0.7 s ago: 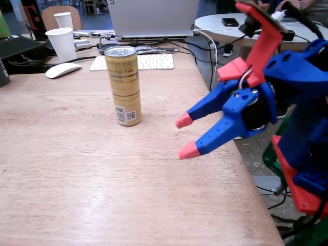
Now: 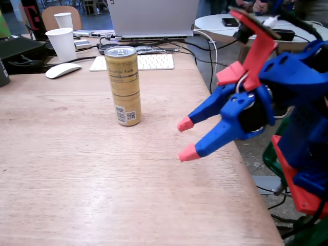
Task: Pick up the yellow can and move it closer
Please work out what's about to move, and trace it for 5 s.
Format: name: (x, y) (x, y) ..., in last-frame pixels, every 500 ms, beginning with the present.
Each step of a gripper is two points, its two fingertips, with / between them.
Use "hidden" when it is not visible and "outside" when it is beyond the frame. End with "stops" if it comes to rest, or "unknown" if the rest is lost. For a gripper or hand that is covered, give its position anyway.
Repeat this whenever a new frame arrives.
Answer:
yellow can: (125, 86) (125, 86) (125, 86) (124, 86) (124, 85) (123, 85) (122, 85) (124, 83) (133, 81) (128, 77) (125, 76)
gripper: (177, 139)/(179, 131) (154, 102)/(160, 99) (143, 89)/(150, 86) (148, 80)/(170, 75) (121, 75)/(145, 71) (108, 77)/(132, 71) (103, 77)/(116, 74) (103, 77)/(115, 74) (122, 60)/(133, 59) (116, 67)/(128, 66) (114, 71)/(126, 69)

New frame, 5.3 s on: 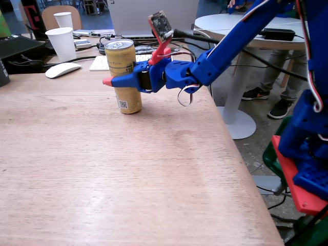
yellow can: (124, 76) (131, 77) (146, 79) (176, 93) (182, 91) (184, 102) (187, 114) (190, 124) (193, 127) stops
gripper: (114, 71)/(123, 69) (106, 54)/(116, 52) (123, 62)/(132, 62) (155, 70)/(160, 66) (158, 96)/(161, 90) (164, 114)/(166, 106) (168, 123)/(171, 115) (169, 123)/(171, 115) (174, 130)/(177, 121) stops

